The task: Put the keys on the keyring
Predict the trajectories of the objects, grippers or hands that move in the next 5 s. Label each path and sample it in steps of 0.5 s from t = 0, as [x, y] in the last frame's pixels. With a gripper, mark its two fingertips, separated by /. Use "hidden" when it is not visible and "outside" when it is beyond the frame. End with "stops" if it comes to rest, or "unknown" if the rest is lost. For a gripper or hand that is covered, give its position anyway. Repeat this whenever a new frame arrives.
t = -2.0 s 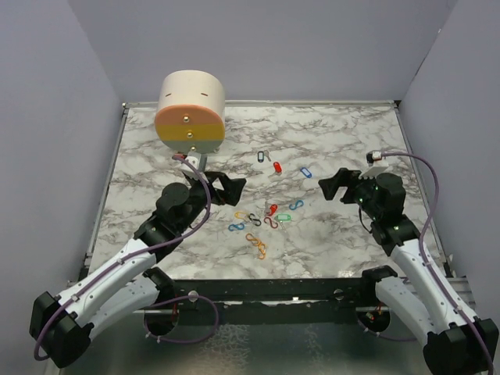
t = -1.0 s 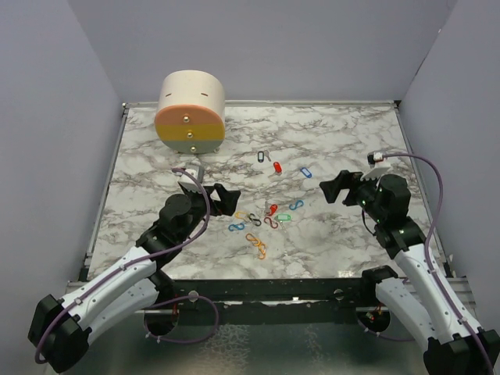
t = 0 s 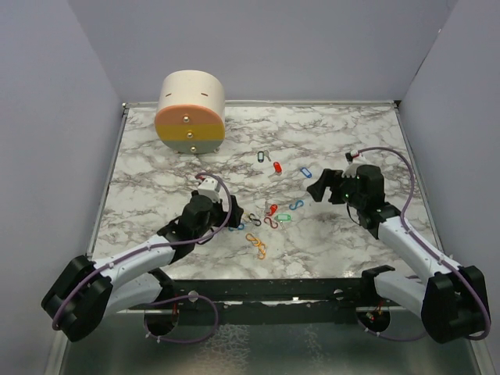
robot's left gripper: [219, 205]/[243, 209] [229, 213]/[251, 219] [224, 221]/[246, 227] [227, 221]/[249, 227] [237, 228]/[258, 235] [237, 229]/[257, 234] [234, 226]/[248, 228] [237, 225]/[249, 227] [239, 226]/[247, 228] [245, 228]/[245, 228] [238, 230]/[239, 230]
robot's right gripper: [308, 188]/[330, 188] [298, 189]/[319, 187] stops

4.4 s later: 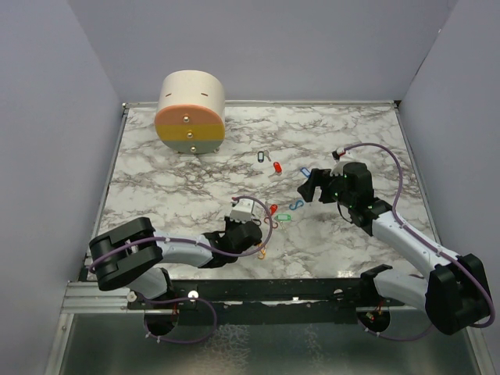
robot's left gripper: [243, 228]/[245, 228] [241, 229]/[242, 229] [240, 214]/[240, 214] [245, 202]/[245, 202] [244, 196]/[244, 196] stops
robot's right gripper: [298, 189]/[320, 187] [298, 189]/[320, 187] [292, 197]/[311, 194] [290, 175]/[305, 175] [289, 173]/[300, 174] [295, 170]/[305, 171] [296, 168]/[305, 168] [297, 168]/[303, 168] [299, 167]/[301, 168] [301, 168]/[302, 168] [307, 171]/[310, 171]

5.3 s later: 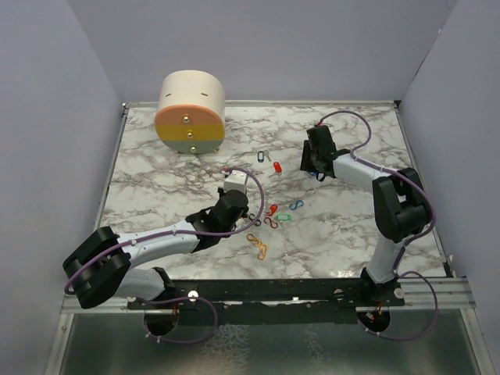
blue S-shaped clip: hidden hidden hidden hidden hidden hidden hidden hidden [259, 187] [268, 182] [275, 183]
key with blue tag: [312, 172] [311, 171] [311, 171] [311, 171] [311, 171] [312, 172] [312, 173] hidden [296, 178] [288, 182] [284, 183]
robot's left gripper: [241, 196]/[241, 196] [240, 196]/[241, 196] [239, 195]/[240, 195] [239, 195]/[240, 195] [239, 196]/[239, 196] [238, 197]/[238, 197] [238, 196]/[238, 196] [240, 196]/[241, 196] [256, 187]/[256, 187] [267, 180]/[268, 180] [275, 176]/[275, 176]
robot's right gripper: [304, 166]/[314, 167] [299, 161]/[309, 162] [298, 163]/[308, 164] [299, 165]/[308, 166] [301, 165]/[306, 166] [304, 168]/[306, 168] [305, 168]/[306, 168] [307, 165]/[308, 165] [297, 169]/[298, 168] [287, 175]/[288, 175] [282, 177]/[283, 177]

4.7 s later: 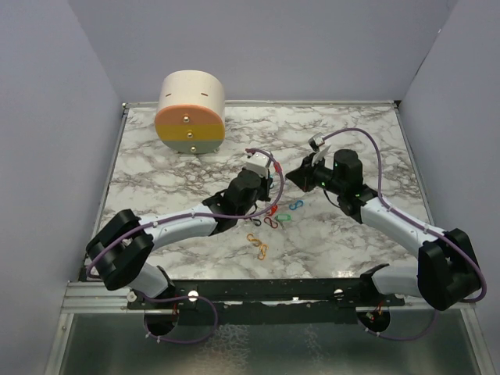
blue S-shaped clip: [271, 181] [278, 184] [279, 184] [279, 184] [279, 184] [280, 184] [280, 184] [280, 184] [281, 182] [278, 176] [261, 169]
key with blue tag: [286, 180] [283, 185] [282, 184] [282, 184] [282, 184] [282, 184] [282, 185] [282, 186] [282, 187] [278, 183] [262, 179]
robot's left gripper: [271, 178]/[271, 179] [277, 175]/[277, 175] [277, 175]/[278, 176] [278, 176]/[278, 176] [278, 174]/[278, 174] [278, 174]/[279, 174] [279, 175]/[279, 175] [280, 174]/[280, 174] [281, 173]/[282, 173] [280, 167]/[280, 167] [262, 171]/[262, 171]
robot's right gripper: [286, 175]/[287, 175] [281, 179]/[282, 178] [280, 179]/[281, 178] [281, 178]/[282, 177] [282, 177]/[283, 177] [283, 177]/[284, 177] [282, 178]/[283, 178] [281, 179]/[282, 178] [280, 181]/[281, 181] [286, 181]/[293, 176] [284, 186]/[295, 181]

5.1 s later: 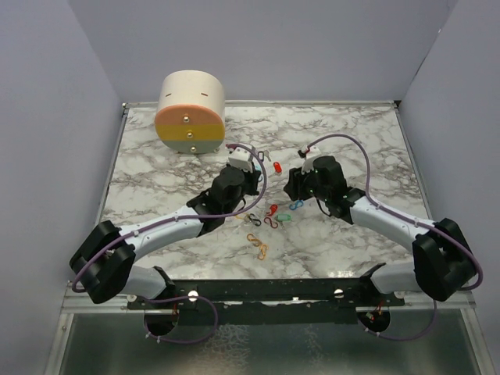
blue S-shaped clip: [257, 168] [254, 172] hidden hidden hidden hidden [234, 176] stops
key with blue tag: [258, 178] [255, 181] [243, 182] [232, 183] [232, 181] hidden [232, 181] stops
robot's left gripper: [259, 171]/[259, 171] [254, 175]/[254, 175] [241, 174]/[241, 174] [227, 168]/[234, 168] [222, 166]/[242, 165] [237, 194]/[254, 197] [236, 207]/[252, 211] [240, 212]/[250, 215] [244, 211]/[251, 213] [248, 212]/[248, 212] [249, 204]/[249, 204]
robot's right gripper: [284, 188]/[294, 184] [283, 189]/[294, 186] [283, 189]/[294, 185] [283, 187]/[294, 184] [283, 189]/[294, 185] [283, 190]/[293, 187] [281, 198]/[291, 194] [282, 199]/[291, 195] [282, 200]/[292, 196] [282, 200]/[292, 197] [276, 205]/[285, 200]

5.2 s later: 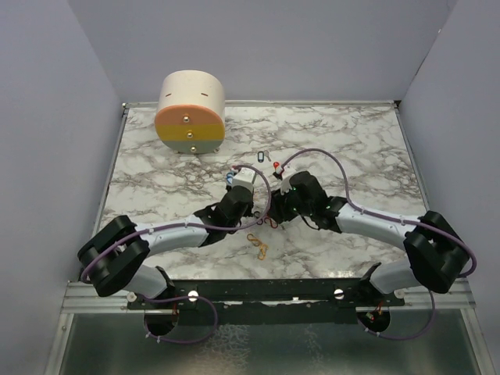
key with yellow tag: hidden [241, 194] [234, 193] [231, 193] [231, 193] [232, 193] [233, 193] [238, 193] [248, 192] [255, 191] [258, 192]
black S-shaped clip: [258, 218] [259, 218] hidden hidden hidden hidden hidden [256, 200] [258, 191] [263, 185] [263, 185]
robot's left gripper: [249, 196]/[249, 196] [235, 187]/[235, 187] [229, 186]/[229, 186] [227, 186]/[227, 186] [226, 186]/[226, 186] [225, 186]/[225, 186] [226, 187]/[226, 187] [236, 188]/[236, 188] [249, 186]/[249, 186] [254, 185]/[254, 185] [260, 189]/[260, 189]
robot's right gripper: [268, 214]/[276, 208] [256, 223]/[265, 217] [252, 218]/[261, 212] [252, 220]/[261, 214] [252, 221]/[260, 216] [255, 219]/[257, 217] [257, 215]/[258, 215] [255, 199]/[256, 198] [260, 185]/[261, 185] [263, 183]/[265, 183] [264, 183]/[265, 183]

